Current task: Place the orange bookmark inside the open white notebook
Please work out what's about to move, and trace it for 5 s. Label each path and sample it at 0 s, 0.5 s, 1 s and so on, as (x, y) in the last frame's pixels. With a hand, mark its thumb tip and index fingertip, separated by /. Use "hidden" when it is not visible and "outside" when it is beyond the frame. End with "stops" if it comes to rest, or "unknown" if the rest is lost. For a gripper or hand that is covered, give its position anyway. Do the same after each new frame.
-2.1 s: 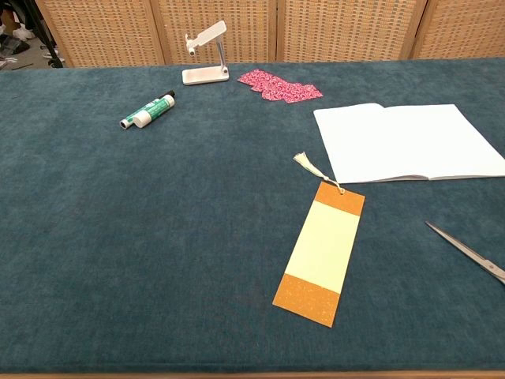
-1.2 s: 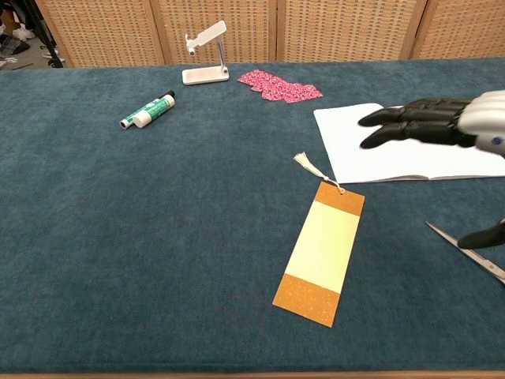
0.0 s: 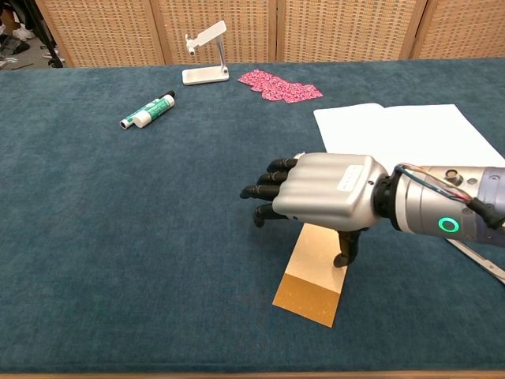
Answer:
orange bookmark with tassel: (322, 251) (322, 251) (322, 251) (323, 252) (323, 253) (327, 253) (326, 228) (320, 133) (351, 56) (392, 78) (414, 110)
silver and black robot hand: (337, 263)/(259, 225) (352, 258)/(271, 223) (367, 260)/(291, 228) (368, 264)/(297, 231) (366, 264)/(299, 232) (361, 263)/(302, 234) (352, 243)/(302, 216) (346, 152)/(294, 127) (373, 70)/(326, 54) (415, 83)/(369, 78) (437, 108)/(390, 108)

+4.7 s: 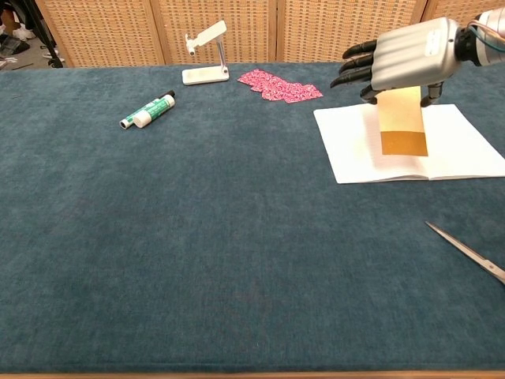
orange bookmark with tassel: (398, 102) (424, 116) (436, 121) (425, 108) (408, 128) (404, 133) (404, 133) (404, 133) (404, 133) (404, 133) (409, 135)
silver and black robot hand: (422, 103)/(376, 102) (447, 111)/(399, 112) (459, 112)/(410, 115) (452, 103)/(399, 110) (450, 96)/(395, 107) (449, 81)/(392, 78) (450, 68)/(392, 72) (438, 86)/(384, 101) (424, 130)/(378, 141) (438, 139)/(393, 151) (454, 150)/(408, 163)

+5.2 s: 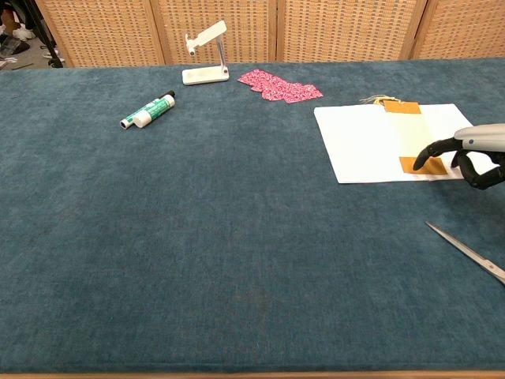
orange bookmark with tassel: (413, 137) (433, 135) (438, 138) (434, 139) (433, 141) (433, 141) (433, 141) (433, 141) (433, 141) (433, 141) (428, 141)
silver and black robot hand: (460, 156)/(415, 168) (489, 156)/(444, 171) (497, 160)/(451, 176) (484, 160)/(440, 178) (474, 141)/(429, 159) (462, 101)/(422, 117) (457, 92)/(422, 106) (453, 97)/(422, 111) (451, 100)/(422, 112) (448, 108)/(421, 120) (440, 108)/(413, 121)

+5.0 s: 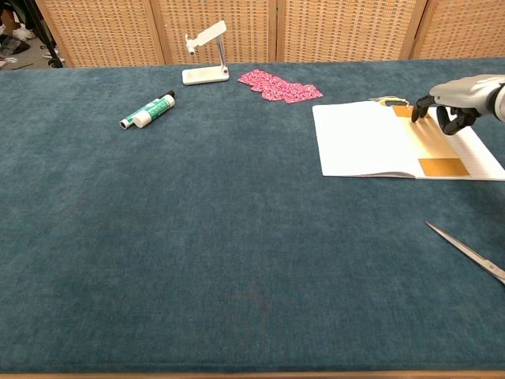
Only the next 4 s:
silver and black robot hand: (440, 108)/(413, 121) (432, 109)/(407, 122) (429, 111)/(404, 122) (428, 113)/(403, 123) (428, 114)/(404, 124) (428, 112)/(404, 121) (426, 98)/(400, 108) (445, 62)/(410, 65) outside

